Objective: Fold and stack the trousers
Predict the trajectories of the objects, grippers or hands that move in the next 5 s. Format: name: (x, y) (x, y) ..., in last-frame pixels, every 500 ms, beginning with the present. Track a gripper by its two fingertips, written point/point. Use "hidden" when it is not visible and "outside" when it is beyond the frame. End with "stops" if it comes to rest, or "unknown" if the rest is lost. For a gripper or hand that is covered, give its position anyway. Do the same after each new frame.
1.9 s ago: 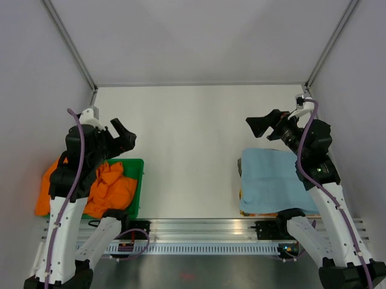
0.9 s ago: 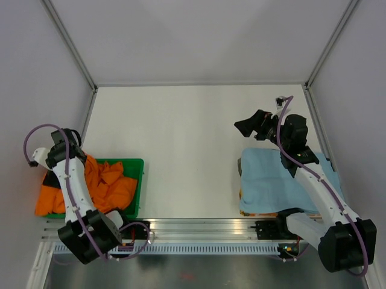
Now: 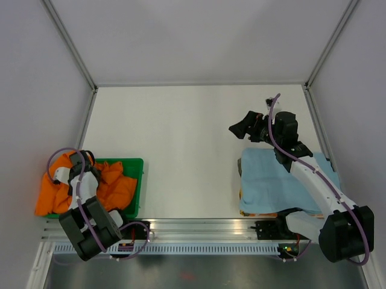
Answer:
orange trousers: (86, 188) (90, 173) (104, 155) (189, 120) (185, 126) (174, 127) (160, 127) (147, 127) (160, 113) (184, 106) (188, 125)
green plastic tray: (96, 188) (96, 185) (96, 181) (100, 177) stops
robot's left gripper: (91, 195)/(94, 181) (85, 176)/(85, 176) (111, 98)/(111, 98) (223, 87)/(223, 87) (192, 100)/(192, 100) (121, 105)/(121, 105) (108, 113)/(108, 113) (111, 111)/(111, 111) (120, 96)/(120, 96) (140, 64)/(140, 64) (147, 113)/(147, 113)
robot's right gripper: (230, 128)/(243, 130) (231, 126)/(245, 127) (253, 109)/(269, 116) (297, 104)/(313, 119) (273, 104)/(290, 113) (236, 107)/(252, 111) (184, 123)/(198, 119) (181, 117)/(185, 116) (201, 93)/(201, 93) (239, 62)/(239, 62) (230, 127)/(230, 127)

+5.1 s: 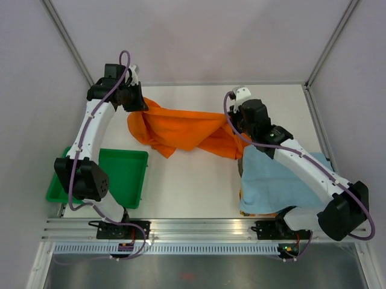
orange trousers: (188, 129) (176, 97) (177, 128) (171, 138) (168, 132) (167, 134) (167, 134) (168, 133) (175, 128) stops
robot's left gripper: (146, 108)/(146, 108) (126, 73)/(126, 73) (132, 94)/(132, 94) (142, 112)/(142, 112) (135, 101)/(135, 101) (120, 112)/(138, 109) (117, 117)/(136, 113) (120, 133)/(138, 129) (118, 141)/(137, 137) (115, 145)/(134, 139) (122, 169)/(138, 159)
robot's right gripper: (232, 119)/(232, 119) (250, 69)/(250, 69) (240, 80)/(240, 80) (221, 102)/(221, 102) (215, 87)/(228, 77) (205, 122)/(219, 113) (199, 129)/(214, 122) (213, 125)/(213, 125) (252, 83)/(252, 83) (242, 98)/(258, 95) (230, 109)/(246, 106)

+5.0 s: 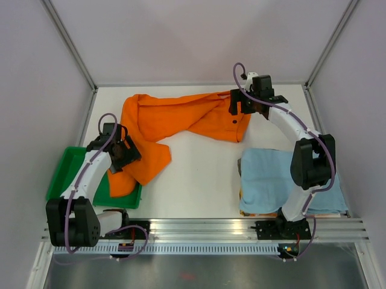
orange trousers: (174, 131) (170, 126) (167, 121) (163, 116) (163, 116) (197, 119) (213, 119) (215, 120) (215, 120) (201, 112) (196, 111)
robot's left gripper: (123, 169)/(139, 160) (126, 145)/(126, 145) (89, 100)/(89, 100) (69, 94)/(80, 77) (91, 99)/(109, 87) (104, 120)/(123, 111) (137, 132)/(154, 128) (143, 135)/(159, 137) (149, 137)/(149, 137) (86, 71)/(99, 66) (104, 111)/(122, 102)
robot's right gripper: (230, 110)/(246, 108) (228, 115)/(244, 113) (226, 123)/(242, 121) (225, 126)/(241, 127) (224, 133)/(225, 133) (276, 119)/(276, 119) (270, 120)/(284, 122) (265, 108)/(281, 109) (262, 114)/(278, 115) (261, 115)/(276, 117) (259, 116)/(274, 118)

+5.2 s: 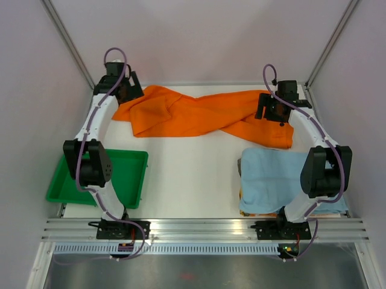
orange trousers: (197, 113) (197, 113) (197, 111) (192, 107) (186, 104) (187, 106) (189, 110) (195, 117) (200, 120) (201, 121) (207, 104)
robot's left gripper: (122, 101)/(140, 95) (151, 116)/(166, 114) (143, 98)/(143, 98) (92, 53)/(92, 53) (93, 41)/(93, 41) (96, 34)/(96, 34) (88, 24)/(88, 24) (102, 36)/(102, 36) (100, 41)/(100, 41) (105, 51)/(105, 51) (96, 42)/(96, 42)
robot's right gripper: (255, 117)/(270, 119) (255, 119)/(270, 122) (260, 124)/(275, 127) (241, 127)/(255, 127) (227, 127)/(241, 122) (237, 132)/(237, 132) (255, 132)/(261, 130) (249, 114)/(265, 113) (269, 111)/(286, 113) (279, 108)/(279, 108) (294, 80)/(294, 80)

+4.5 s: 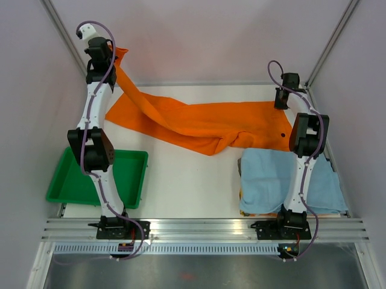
orange trousers: (201, 120) (208, 103) (209, 104) (210, 105) (211, 107) (211, 107) (211, 107) (207, 109) (204, 110) (202, 110) (201, 109)
robot's left gripper: (104, 51)/(104, 51) (96, 41)/(96, 41) (113, 64)/(114, 63) (93, 91)/(106, 78) (107, 122)/(117, 111) (115, 127)/(120, 117) (117, 121)/(117, 121) (100, 99)/(100, 99) (101, 117)/(101, 117) (96, 113)/(96, 113) (88, 91)/(88, 91)
robot's right gripper: (279, 108)/(279, 108) (295, 78)/(295, 78) (290, 89)/(290, 89) (282, 86)/(296, 90) (277, 108)/(291, 114) (280, 102)/(296, 107) (285, 101)/(302, 107) (287, 110)/(304, 116) (282, 118)/(298, 124) (281, 125)/(296, 132) (291, 130)/(291, 130)

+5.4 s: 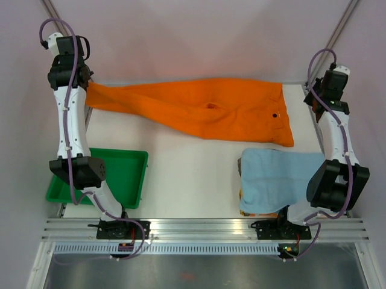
orange trousers: (203, 108) (194, 112) (194, 113) (194, 113) (194, 113) (195, 113) (198, 111) (201, 110) stops
robot's left gripper: (78, 78)/(78, 78) (87, 114)/(87, 114) (91, 114)/(107, 101) (97, 101)/(113, 90) (100, 114)/(115, 106) (103, 119)/(116, 113) (112, 115)/(123, 105) (127, 103)/(136, 94) (124, 107)/(128, 104) (122, 110)/(135, 104) (125, 110)/(139, 105)
robot's right gripper: (311, 98)/(311, 98) (286, 110)/(297, 115) (269, 108)/(284, 115) (269, 98)/(286, 104) (265, 97)/(280, 103) (270, 103)/(274, 104) (278, 100)/(278, 100) stops

